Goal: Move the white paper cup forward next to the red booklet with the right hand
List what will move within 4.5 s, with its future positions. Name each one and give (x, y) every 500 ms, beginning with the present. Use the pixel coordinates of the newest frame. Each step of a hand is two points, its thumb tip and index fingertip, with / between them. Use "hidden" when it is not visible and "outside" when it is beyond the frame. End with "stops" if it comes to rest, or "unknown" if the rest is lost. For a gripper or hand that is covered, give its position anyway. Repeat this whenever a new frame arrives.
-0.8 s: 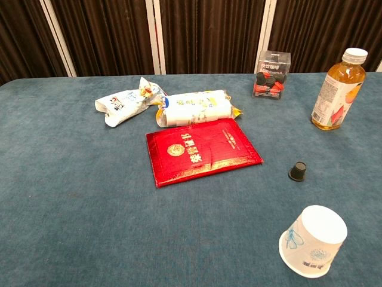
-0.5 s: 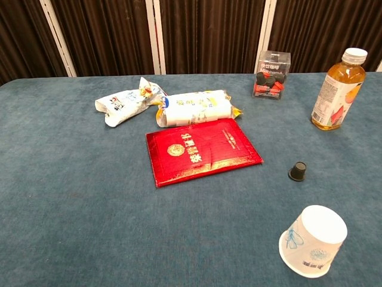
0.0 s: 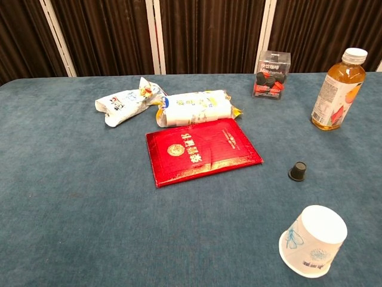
white paper cup: (313, 242) (313, 242) (313, 242) (313, 242) (328, 252) (315, 218) (319, 158) (313, 155) (318, 163) (312, 163)
right robot hand: outside (381, 218)/(348, 156) (381, 265)/(301, 198) (367, 274)/(291, 206) (354, 261)/(308, 231) (340, 228)/(297, 198) (338, 164)/(307, 139) (327, 163)/(301, 138) (338, 168)/(301, 121) (381, 157)/(344, 110)

